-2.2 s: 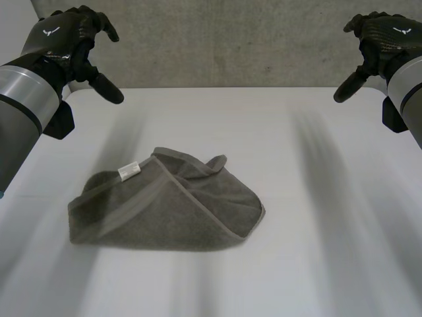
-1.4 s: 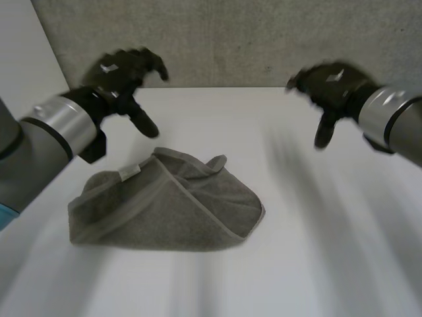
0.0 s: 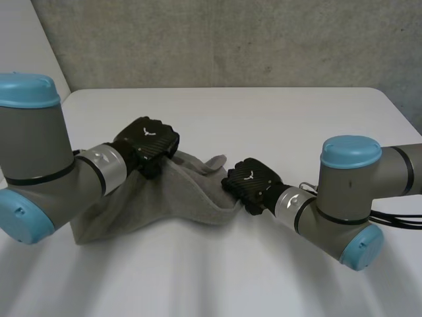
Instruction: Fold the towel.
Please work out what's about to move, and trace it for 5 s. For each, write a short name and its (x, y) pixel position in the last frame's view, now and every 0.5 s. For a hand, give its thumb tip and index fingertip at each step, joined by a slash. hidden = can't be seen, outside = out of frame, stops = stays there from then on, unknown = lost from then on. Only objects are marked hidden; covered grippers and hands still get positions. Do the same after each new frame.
gray towel: (154, 194) (219, 144) (265, 191) (270, 185) (266, 193) (242, 173) (219, 174) (219, 225) (214, 226) (213, 229) (208, 232)
left robot hand: (157, 172)/(171, 157) (138, 135)/(158, 96) (164, 171)/(184, 129) (206, 191)/(217, 147) (242, 204)/(248, 172) (196, 135)/(203, 122) (142, 116)/(150, 103) (146, 202)/(158, 177) (150, 220)/(169, 173) (152, 247)/(182, 208) (148, 235)/(168, 210)
right robot hand: (247, 207)/(229, 190) (295, 68)/(282, 50) (277, 133)/(263, 120) (280, 112)/(263, 95) (260, 122)/(241, 102) (262, 112)/(244, 90) (270, 148)/(249, 123) (270, 226)/(249, 200) (267, 235)/(253, 207) (269, 236)/(257, 211) (267, 239)/(256, 217)

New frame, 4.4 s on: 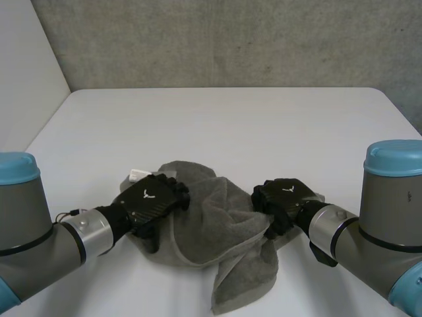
gray towel: (214, 228) (209, 231) (204, 234) (185, 222) (175, 217) (179, 212) (184, 204) (185, 183) (176, 144) (192, 162) (202, 168)
left robot hand: (153, 250)/(185, 207) (149, 237)/(171, 209) (145, 225)/(157, 211) (115, 200)/(126, 186) (102, 185)/(111, 173) (107, 182)/(115, 172) (114, 178)/(121, 168) (113, 156)/(118, 145) (99, 107)/(102, 95) (125, 103)/(127, 92) (133, 117)/(136, 107)
right robot hand: (269, 236)/(257, 210) (268, 238)/(256, 216) (266, 240)/(255, 221) (260, 255)/(240, 218) (242, 269)/(222, 233) (250, 258)/(231, 225) (279, 234)/(256, 192) (303, 196)/(280, 155) (321, 134)/(301, 112) (296, 123)/(280, 108) (297, 136)/(281, 115)

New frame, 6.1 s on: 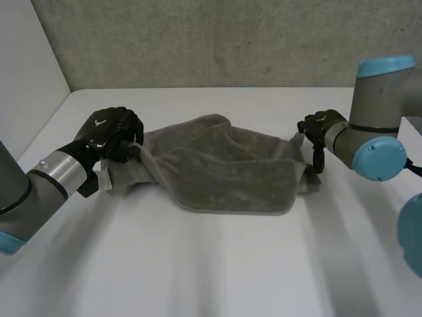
gray towel: (217, 167) (209, 162) (199, 159) (192, 157) (214, 182) (219, 187) (219, 187) (213, 181) (210, 179) (219, 170) (229, 158)
left robot hand: (136, 152)/(140, 143) (126, 128)/(128, 120) (109, 118)/(109, 109) (106, 122)/(107, 113) (120, 140)/(122, 132) (125, 149)/(127, 140) (128, 152)/(129, 142) (128, 154)/(130, 144) (128, 154)/(130, 145) (118, 133)/(120, 124) (105, 107)/(107, 98)
right robot hand: (318, 170)/(301, 131) (295, 201)/(272, 154) (273, 217)/(253, 177) (285, 176)/(270, 151) (304, 180)/(288, 141) (324, 206)/(308, 175) (328, 241)/(309, 218) (308, 228)/(287, 203) (301, 212)/(288, 195) (320, 165)/(310, 149) (345, 108)/(336, 91)

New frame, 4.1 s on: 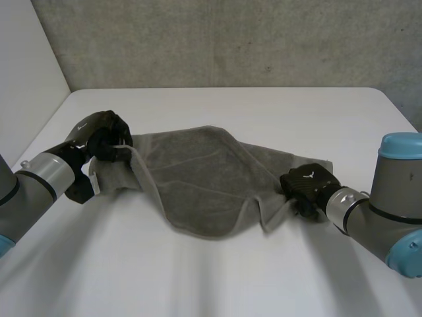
gray towel: (210, 179) (221, 167) (226, 147) (193, 46) (212, 150) (210, 153) (212, 153) (219, 149) (228, 147) (219, 151) (214, 153)
left robot hand: (129, 155)/(130, 145) (116, 128)/(117, 119) (108, 86)/(110, 76) (76, 0)/(79, 0) (129, 145)/(130, 137) (128, 147)/(129, 138) (127, 148)/(129, 139) stops
right robot hand: (300, 211)/(288, 196) (325, 154)/(315, 138) (335, 93)/(327, 76) (328, 10)/(320, 0) (318, 170)/(307, 160) (316, 190)/(296, 169) (320, 191)/(299, 166) (334, 167)/(320, 146) (344, 158)/(338, 141) (324, 181)/(309, 161) (310, 189)/(293, 170)

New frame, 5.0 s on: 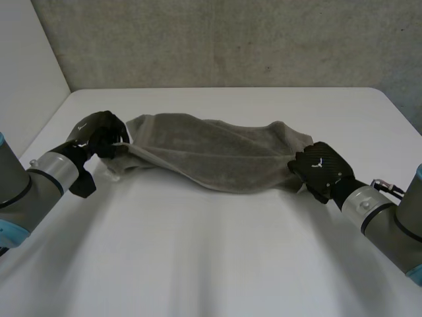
gray towel: (214, 153) (224, 134) (226, 136) (207, 110) (191, 86) (192, 125) (199, 124) (202, 59) (197, 120) (201, 146) (208, 153)
left robot hand: (125, 150)/(127, 141) (94, 87)/(95, 76) (89, 60)/(90, 49) (94, 46)/(96, 40) (96, 63)/(99, 59) (106, 82)/(109, 73) (96, 58)/(99, 48) (86, 15)/(89, 13) (110, 98)/(114, 91) (117, 122)/(120, 113) (117, 121)/(120, 112)
right robot hand: (310, 189)/(293, 170) (370, 86)/(359, 68) (368, 46)/(359, 32) (316, 47)/(307, 41) (301, 73)/(292, 69) (301, 99)/(289, 89) (321, 60)/(311, 48) (326, 14)/(318, 11) (296, 103)/(286, 98) (301, 129)/(292, 121) (317, 130)/(309, 120)

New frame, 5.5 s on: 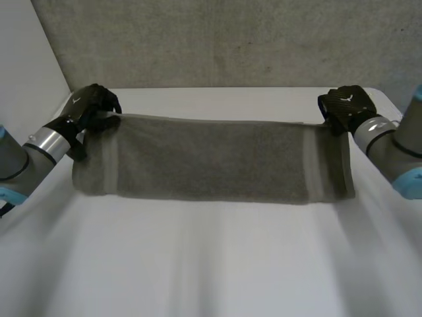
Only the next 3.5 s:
gray towel: (215, 160) (213, 170) (212, 172) (212, 172) (227, 172) (249, 174) (249, 179) (220, 187)
left robot hand: (117, 120)/(119, 111) (124, 131)/(130, 97) (115, 130)/(117, 90) (106, 142)/(104, 102) (104, 151)/(101, 112) (105, 152)/(101, 112) (112, 156)/(110, 115) (130, 164)/(132, 124)
right robot hand: (334, 131)/(326, 120) (323, 140)/(311, 99) (324, 169)/(305, 120) (330, 193)/(311, 157) (356, 186)/(342, 165) (334, 150)/(322, 133) (297, 147)/(280, 123) (296, 211)/(266, 166)

